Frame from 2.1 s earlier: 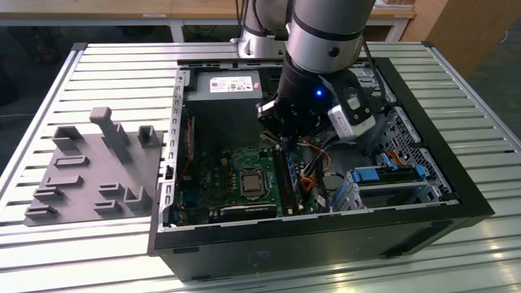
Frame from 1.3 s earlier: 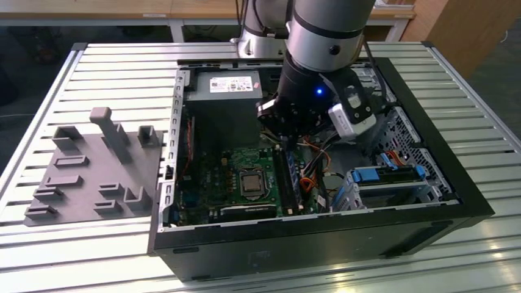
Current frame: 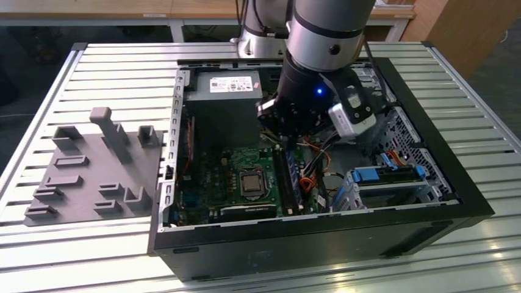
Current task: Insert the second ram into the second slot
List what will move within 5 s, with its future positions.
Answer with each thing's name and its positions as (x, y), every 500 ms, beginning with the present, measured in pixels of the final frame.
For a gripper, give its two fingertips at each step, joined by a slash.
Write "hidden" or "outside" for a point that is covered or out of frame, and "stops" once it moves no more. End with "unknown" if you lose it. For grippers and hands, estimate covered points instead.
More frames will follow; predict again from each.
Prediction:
gripper: (290, 147)/(290, 147) (290, 148)/(289, 148) (290, 148)/(289, 148) (289, 151)/(288, 151) (289, 154)/(288, 154) (289, 156)/(288, 156) (288, 159)/(287, 159) (288, 159)/(287, 159) (287, 161)/(287, 161) stops

